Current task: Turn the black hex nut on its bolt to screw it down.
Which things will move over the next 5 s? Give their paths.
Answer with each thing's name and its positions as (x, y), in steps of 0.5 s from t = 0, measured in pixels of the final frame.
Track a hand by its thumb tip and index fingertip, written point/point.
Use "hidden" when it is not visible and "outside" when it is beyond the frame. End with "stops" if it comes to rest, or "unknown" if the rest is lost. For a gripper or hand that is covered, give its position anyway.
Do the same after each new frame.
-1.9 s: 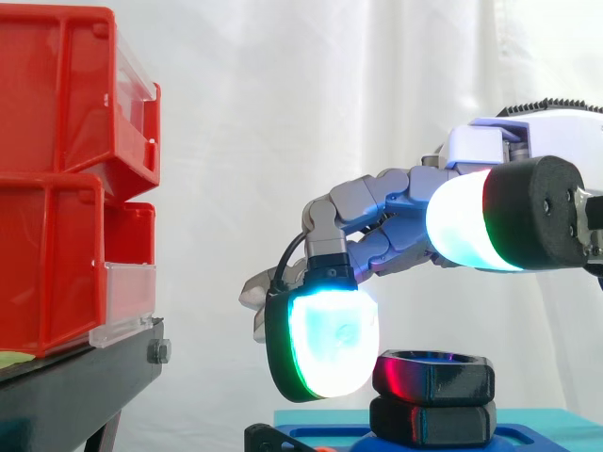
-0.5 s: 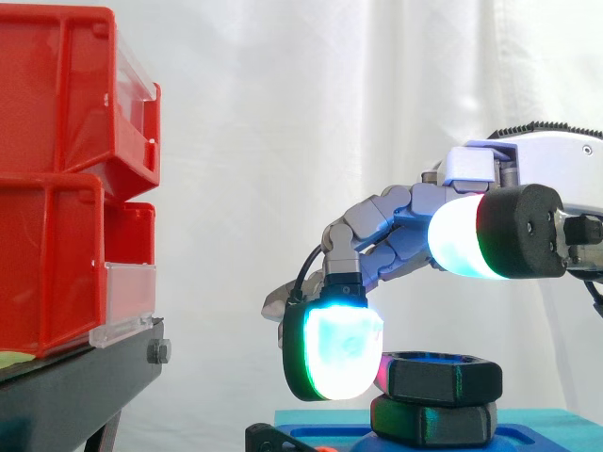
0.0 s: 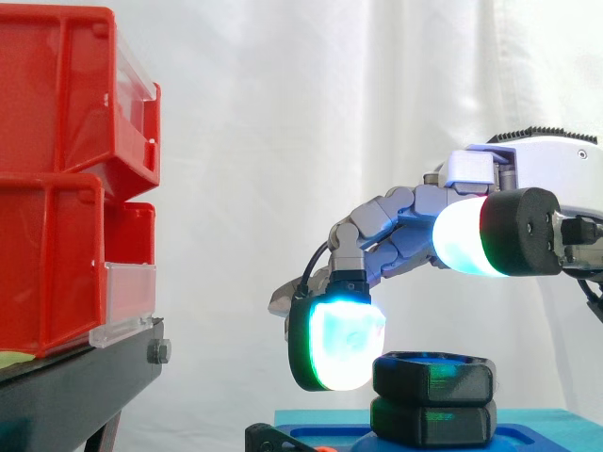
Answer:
robot hand with glowing fingertips: (436, 235)/(348, 385) (441, 228)/(353, 373) (439, 195)/(351, 340) (451, 190)/(354, 340) (482, 226)/(369, 386) (490, 236)/(372, 398) (481, 230)/(367, 389) (474, 239)/(367, 390) (468, 246)/(369, 385) (465, 252)/(365, 378) (473, 272)/(353, 379)

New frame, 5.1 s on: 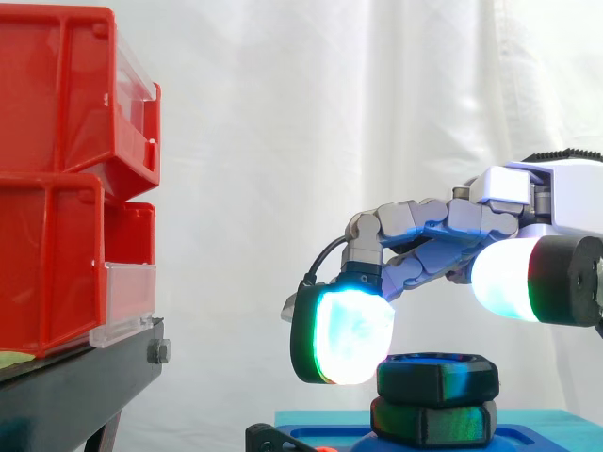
robot hand with glowing fingertips: (475, 277)/(351, 379) (474, 274)/(352, 373) (473, 265)/(353, 362) (472, 231)/(343, 333) (492, 216)/(329, 340) (478, 239)/(327, 367) (464, 263)/(325, 394) (450, 282)/(324, 416) (445, 285)/(326, 416) (449, 291)/(337, 421) (450, 295)/(342, 419)

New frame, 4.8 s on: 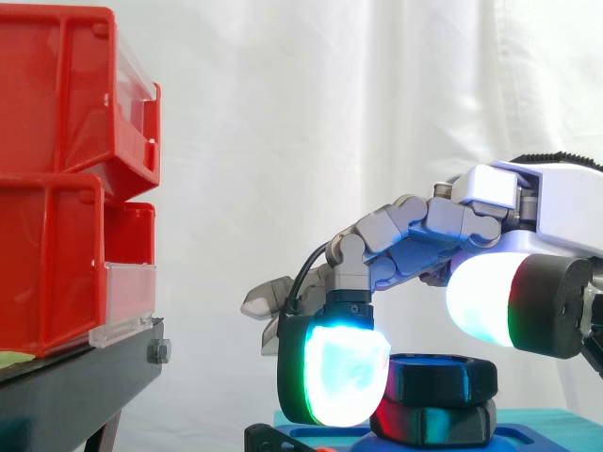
robot hand with glowing fingertips: (450, 294)/(344, 422) (450, 296)/(340, 415) (453, 300)/(336, 412) (463, 318)/(334, 423) (465, 330)/(336, 426) (462, 362)/(336, 426) (469, 392)/(336, 427) (472, 404)/(336, 427) (475, 403)/(336, 426) (484, 377)/(331, 407) (476, 302)/(311, 338)

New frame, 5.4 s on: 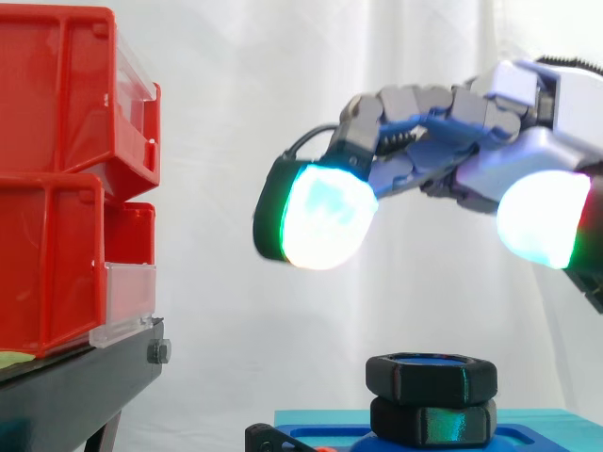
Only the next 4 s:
robot hand with glowing fingertips: (501, 217)/(316, 265) (571, 176)/(399, 263) (583, 192)/(477, 256) (596, 207)/(556, 249) (601, 217)/(601, 248) (601, 219)/(601, 257) (601, 221)/(601, 265) (601, 221)/(601, 272) (601, 221)/(601, 278)

